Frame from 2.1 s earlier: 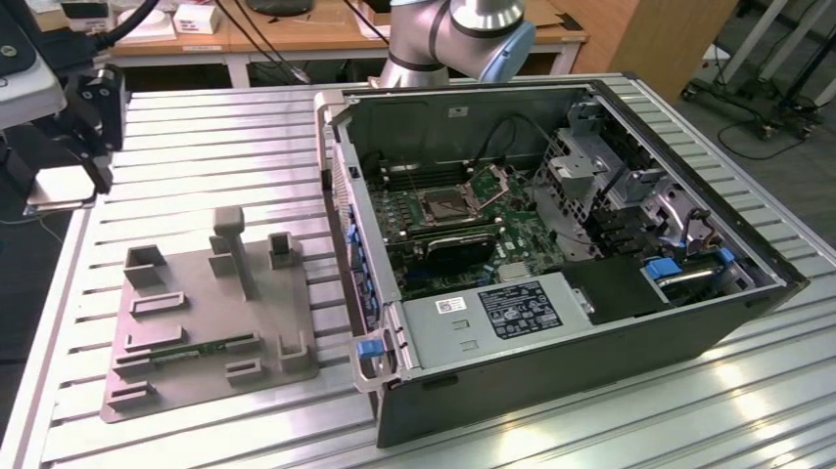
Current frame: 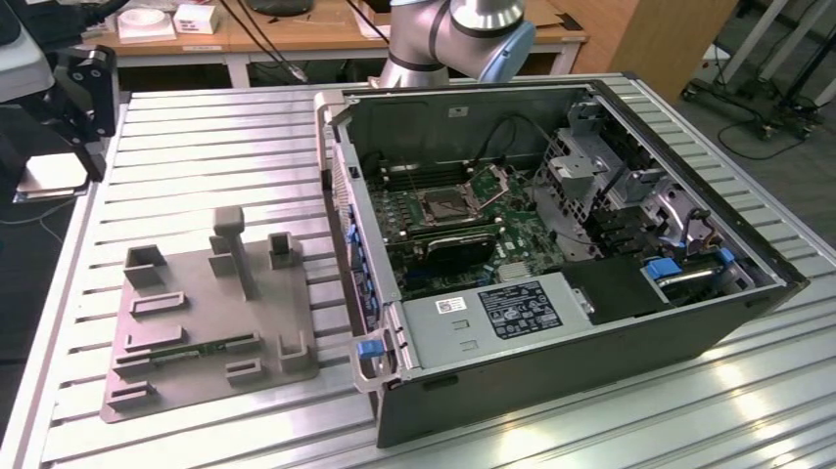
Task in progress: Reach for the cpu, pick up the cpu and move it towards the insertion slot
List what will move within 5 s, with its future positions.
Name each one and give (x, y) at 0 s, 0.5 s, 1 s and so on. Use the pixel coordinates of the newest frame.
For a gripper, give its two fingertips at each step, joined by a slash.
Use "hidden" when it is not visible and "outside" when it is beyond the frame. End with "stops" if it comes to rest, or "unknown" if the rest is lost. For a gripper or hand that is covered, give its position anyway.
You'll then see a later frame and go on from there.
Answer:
silver square CPU: (54, 176) (54, 176) (55, 175) (56, 174) (56, 173) (50, 166) (43, 158) (40, 153) (38, 149) stops
gripper: (157, 239)/(99, 246) (157, 238)/(99, 245) (159, 238)/(102, 245) (159, 238)/(102, 245) (159, 237)/(101, 244) (156, 231)/(98, 238) (154, 225)/(95, 232) (152, 219)/(91, 226) stops

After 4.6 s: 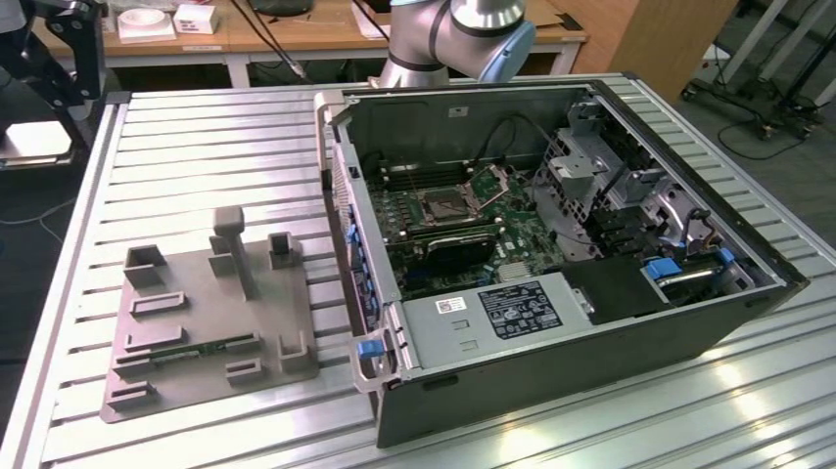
silver square CPU: (35, 143) (39, 143) (42, 142) (45, 142) (48, 142) (52, 142) (57, 142) (62, 142) (67, 142) (72, 141) (78, 140)
gripper: (150, 214)/(89, 221) (153, 214)/(92, 220) (156, 213)/(95, 220) (158, 213)/(98, 219) (161, 212)/(101, 219) (164, 212)/(104, 218) (167, 212)/(108, 218) (171, 211)/(112, 217) (174, 211)/(115, 217) (179, 210)/(120, 216) (183, 209)/(125, 216)

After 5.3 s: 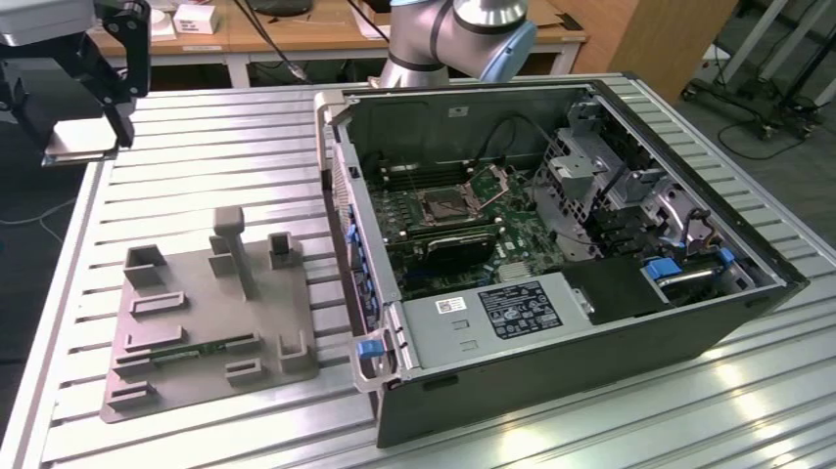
silver square CPU: (81, 139) (85, 140) (89, 141) (93, 141) (97, 141) (103, 141) (107, 141) (110, 141) (114, 141) (119, 141) (125, 141)
gripper: (186, 209)/(128, 215) (188, 209)/(130, 215) (192, 209)/(134, 216) (195, 209)/(137, 216) (199, 209)/(141, 215) (203, 209)/(146, 215) (208, 209)/(151, 215) (210, 209)/(154, 215) (213, 208)/(157, 215) stops

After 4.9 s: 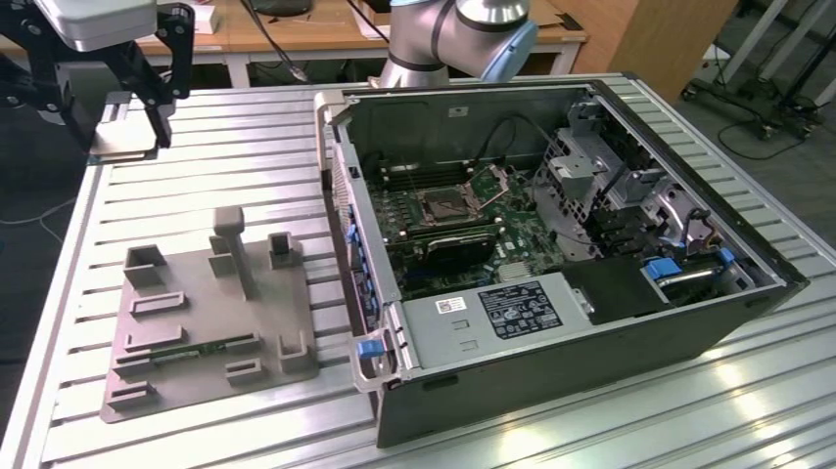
silver square CPU: (124, 141) (127, 141) (129, 141) (131, 141) (133, 141) (139, 141) (144, 141) (149, 141) (154, 141) (158, 141) (162, 140)
gripper: (219, 208)/(163, 214) (221, 208)/(165, 214) (223, 208)/(167, 214) (224, 208)/(169, 215) (226, 208)/(170, 215) (230, 208)/(175, 214) (235, 208)/(180, 214) (238, 208)/(184, 214) (243, 208)/(189, 214) (246, 208)/(192, 214) (249, 208)/(195, 214)

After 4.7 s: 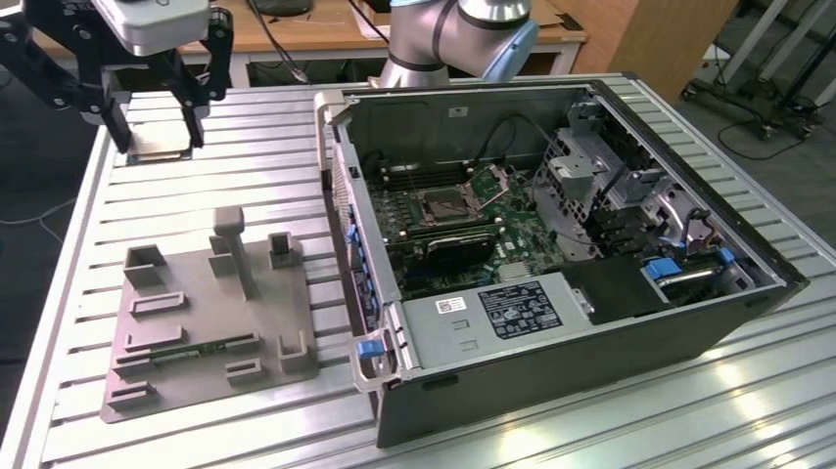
silver square CPU: (159, 141) (163, 140) (167, 139) (171, 139) (175, 139) (179, 139) (183, 139) (187, 139) (191, 139) (195, 139) (199, 139)
gripper: (247, 208)/(193, 214) (250, 208)/(197, 214) (253, 207)/(200, 213) (256, 207)/(203, 213) (259, 207)/(206, 213) (263, 207)/(210, 213) (266, 207)/(213, 213) (269, 206)/(217, 212) (273, 206)/(221, 212) (277, 206)/(225, 212) (280, 206)/(228, 212)

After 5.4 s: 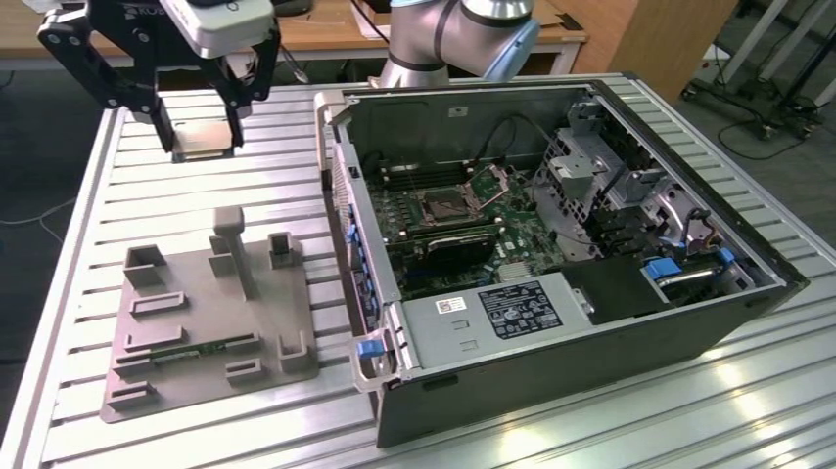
silver square CPU: (202, 139) (207, 138) (211, 138) (216, 138) (220, 138) (224, 138) (227, 138) (232, 138) (236, 137) (240, 137) (244, 137)
gripper: (282, 205)/(231, 211) (286, 205)/(234, 211) (290, 205)/(238, 211) (293, 204)/(242, 210) (297, 204)/(246, 210) (300, 204)/(250, 210) (304, 204)/(253, 209) (307, 203)/(257, 209) (311, 203)/(261, 209) stops

